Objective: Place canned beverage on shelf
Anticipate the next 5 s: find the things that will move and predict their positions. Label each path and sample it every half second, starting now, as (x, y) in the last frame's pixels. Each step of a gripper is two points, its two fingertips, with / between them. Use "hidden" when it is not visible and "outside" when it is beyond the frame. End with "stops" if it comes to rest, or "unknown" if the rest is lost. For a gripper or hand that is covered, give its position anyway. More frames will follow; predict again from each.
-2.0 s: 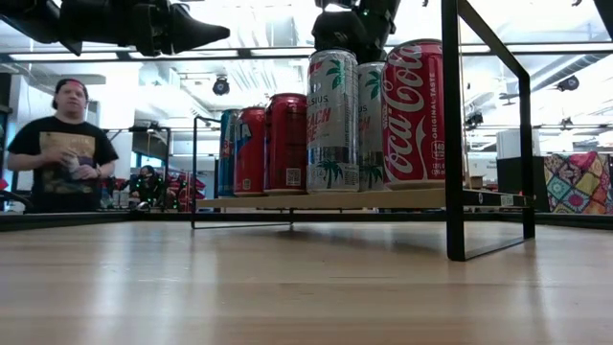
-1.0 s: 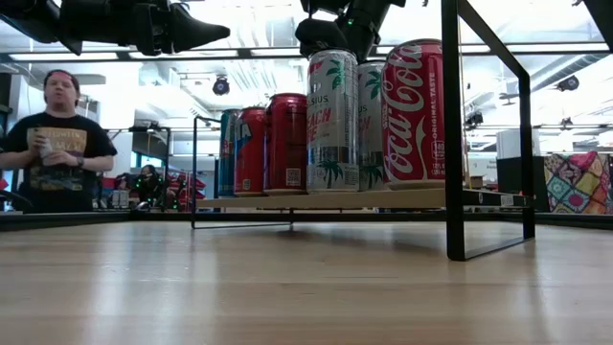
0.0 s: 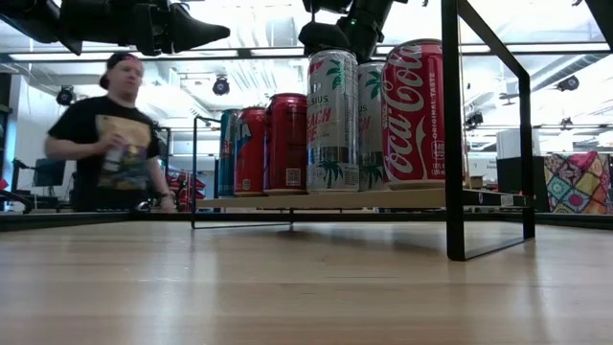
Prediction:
robot's right gripper: (326, 118)/(327, 118) (327, 111)/(327, 111) (335, 104)/(335, 104) (334, 106)/(335, 107) (335, 109)/(336, 110) (326, 116)/(326, 116) (318, 108)/(318, 108) (349, 116)/(350, 116) (344, 117)/(345, 117) (342, 123)/(342, 123) (333, 112)/(333, 112)

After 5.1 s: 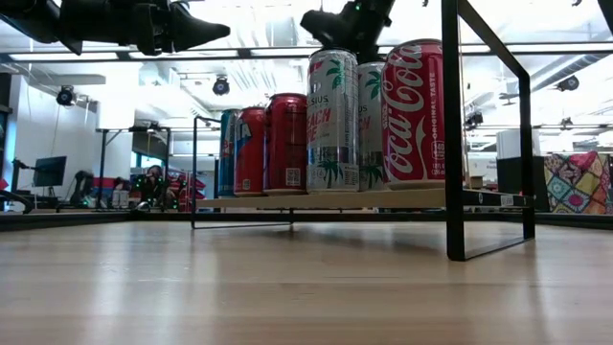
robot's left gripper: (228, 32)/(228, 32) (229, 28)/(229, 28) (228, 16)/(228, 16) (229, 1)/(229, 1) outside outside outside outside (304, 36)/(304, 36) (318, 64)/(318, 64) (317, 63)/(317, 63)
robot's right gripper: (329, 104)/(330, 104) (325, 68)/(325, 68) (306, 36)/(306, 36) (277, 29)/(277, 30) (276, 48)/(277, 49) (281, 39)/(281, 39) outside outside outside outside/(359, 0) outside

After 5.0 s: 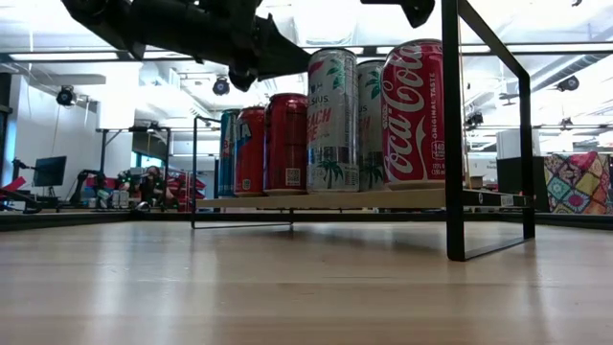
robot's left gripper: (317, 63)/(317, 63) (316, 61)/(316, 61) (315, 62)/(315, 62) (302, 34)/(302, 34) (273, 0)/(273, 0) outside outside outside outside outside outside
robot's right gripper: outside outside outside (370, 50)/(370, 50) (391, 86)/(391, 87) (398, 85)/(398, 85) (398, 81)/(398, 81) (387, 30)/(387, 31) outside outside outside

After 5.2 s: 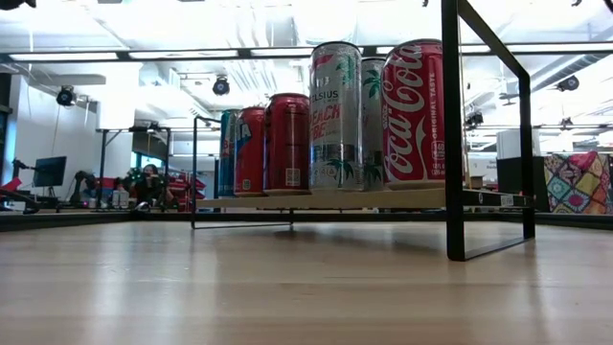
robot's right gripper: outside (372, 7)/(372, 7) (364, 69)/(364, 69) (355, 84)/(355, 84) (368, 87)/(368, 87) (373, 91)/(373, 92) (353, 88)/(354, 88) (368, 105)/(369, 105) (362, 93)/(363, 93) (320, 30)/(320, 30) (328, 26)/(328, 26)

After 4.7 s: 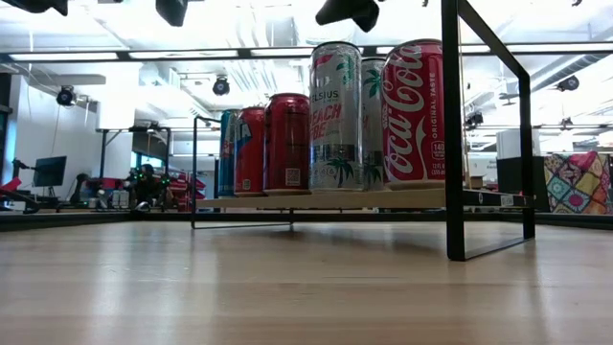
robot's left gripper: outside outside outside (130, 12)/(130, 12) (132, 25)/(132, 25) (134, 22)/(134, 22) (136, 29)/(136, 29) (150, 20)/(150, 20) (147, 26)/(147, 26) (135, 19)/(135, 19) (136, 24)/(136, 24)
robot's right gripper: (316, 23)/(316, 23) (335, 20)/(335, 21) (360, 30)/(360, 30) (375, 33)/(375, 34) (398, 31)/(398, 32) (409, 20)/(408, 20) (414, 10)/(414, 11) (389, 9)/(389, 10) (366, 10)/(366, 10) (372, 14)/(372, 14) outside

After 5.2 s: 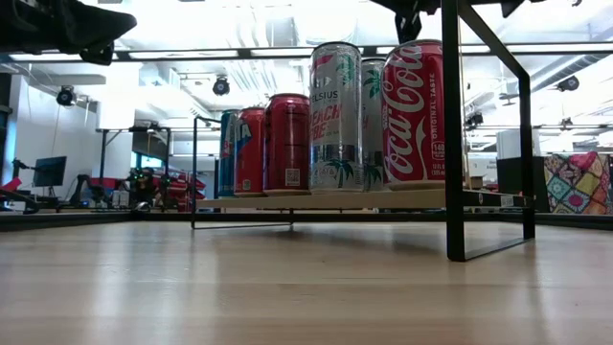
robot's left gripper: (136, 24)/(136, 24) (136, 24)/(136, 24) (136, 23)/(136, 23) (136, 22)/(136, 22) (136, 22)/(136, 22) (136, 24)/(136, 24) (149, 62)/(149, 62) (152, 85)/(152, 85) stops
robot's right gripper: outside outside outside outside outside (472, 36)/(471, 36) (469, 59)/(468, 59) (466, 91)/(466, 91) (467, 98)/(467, 98) stops

